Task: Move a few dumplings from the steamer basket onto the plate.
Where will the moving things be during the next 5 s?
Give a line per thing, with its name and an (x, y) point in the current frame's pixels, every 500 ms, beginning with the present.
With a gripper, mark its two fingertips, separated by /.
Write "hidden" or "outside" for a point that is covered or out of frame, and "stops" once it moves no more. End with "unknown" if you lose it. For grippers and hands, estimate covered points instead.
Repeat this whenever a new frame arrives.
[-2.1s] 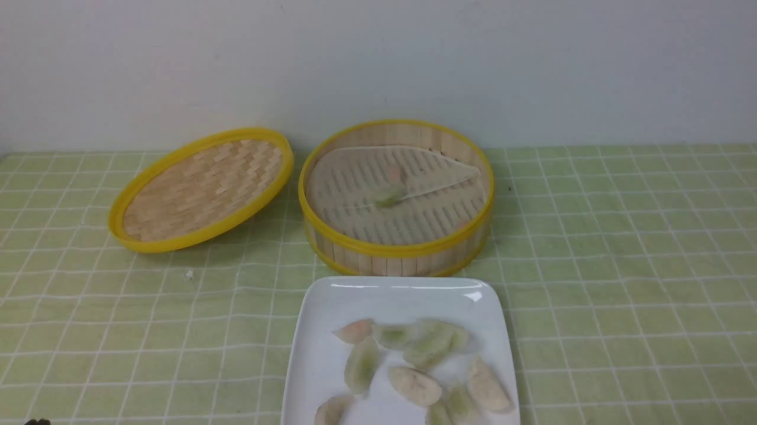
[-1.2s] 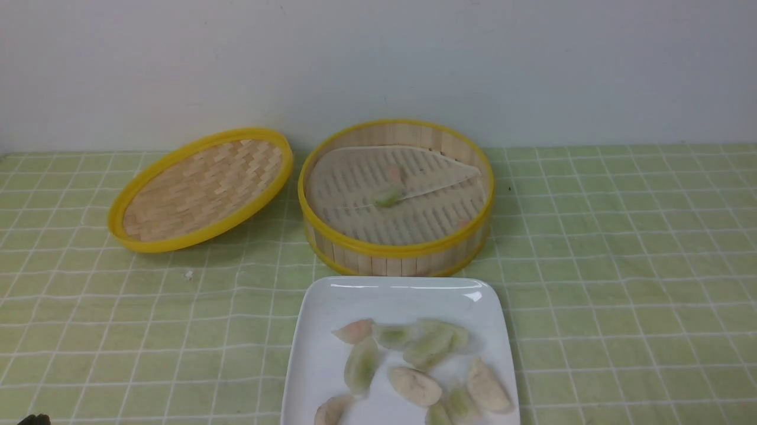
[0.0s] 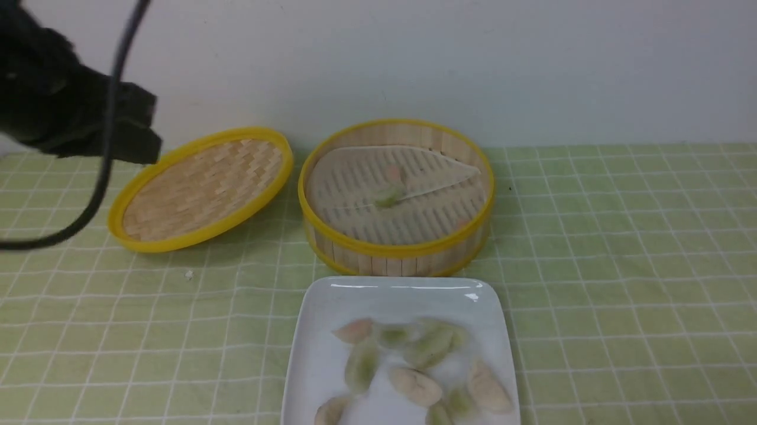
green dumpling: (389, 198) (389, 198) (389, 198) (389, 198) hidden hidden (374, 319) stops
pink dumpling: (395, 175) (395, 175) hidden hidden hidden (395, 175) hidden (395, 175) (395, 175) (404, 172) (424, 165)
robot's left gripper: (150, 151)/(150, 151) (329, 127)/(329, 127) (370, 167)/(374, 170) (379, 186)/(404, 208) (378, 192)/(385, 197) (342, 178)/(352, 182) (364, 300)/(373, 307) (381, 208)/(414, 230) (375, 139)/(408, 147) (378, 171)/(406, 176) (388, 179)/(391, 180)

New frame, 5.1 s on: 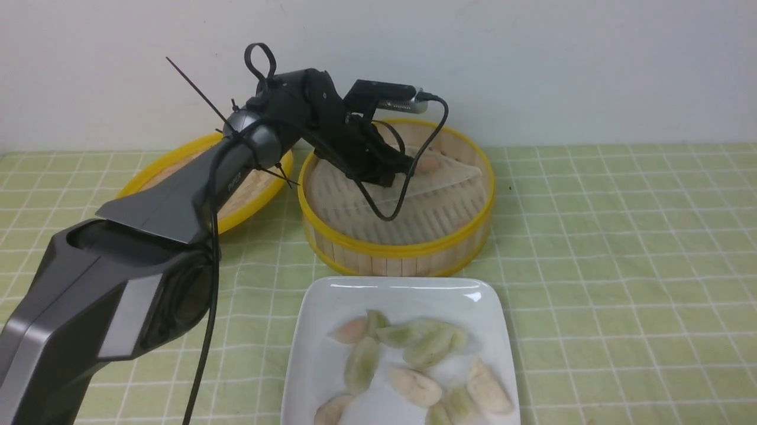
robot's left gripper: (389, 179)/(391, 180) (394, 115)/(394, 115) (358, 66)/(358, 66) (270, 89)/(270, 89) (171, 259)/(171, 259) (63, 256)/(63, 256) outside outside outside outside outside
robot's right gripper: outside outside outside outside outside (542, 63)/(543, 62) (442, 119)/(442, 119) (436, 171)/(444, 167) (425, 154)/(444, 145) (438, 161)/(447, 156) (455, 57)/(467, 52)

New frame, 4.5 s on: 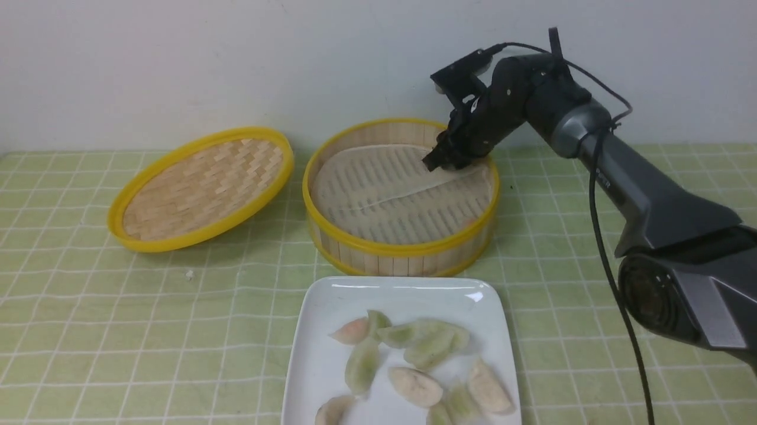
robot's right gripper: (441, 162)/(450, 156) (457, 54)/(469, 50) (454, 312)/(466, 302) (426, 350)/(455, 331) (511, 175)/(532, 164) outside outside outside stops

